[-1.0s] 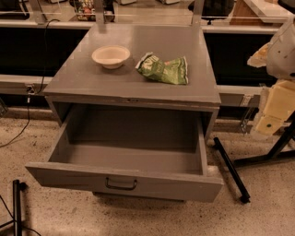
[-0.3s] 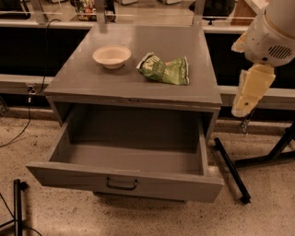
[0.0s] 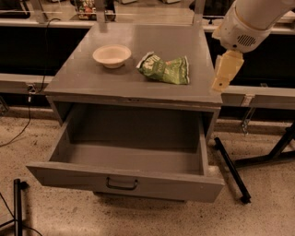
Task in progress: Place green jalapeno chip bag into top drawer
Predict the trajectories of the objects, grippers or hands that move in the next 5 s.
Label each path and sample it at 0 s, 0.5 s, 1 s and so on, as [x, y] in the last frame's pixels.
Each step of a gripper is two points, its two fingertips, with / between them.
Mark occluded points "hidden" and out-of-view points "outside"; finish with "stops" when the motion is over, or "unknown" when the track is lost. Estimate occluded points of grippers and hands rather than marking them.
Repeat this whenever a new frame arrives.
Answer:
green jalapeno chip bag: [164, 70] [164, 70] [164, 70] [159, 70] [154, 71] [147, 69] [136, 75] [127, 95] [122, 108] [109, 129] [102, 143]
robot gripper with yellow fingers: [216, 93]/[212, 87] [185, 82]/[183, 74] [163, 81]/[164, 71] [161, 78]/[161, 71] [158, 76]/[159, 71] [153, 66]/[152, 63] [143, 71]/[142, 66] [134, 91]/[133, 87] [130, 105]/[129, 100] [117, 127]/[116, 122] [110, 142]/[109, 138]

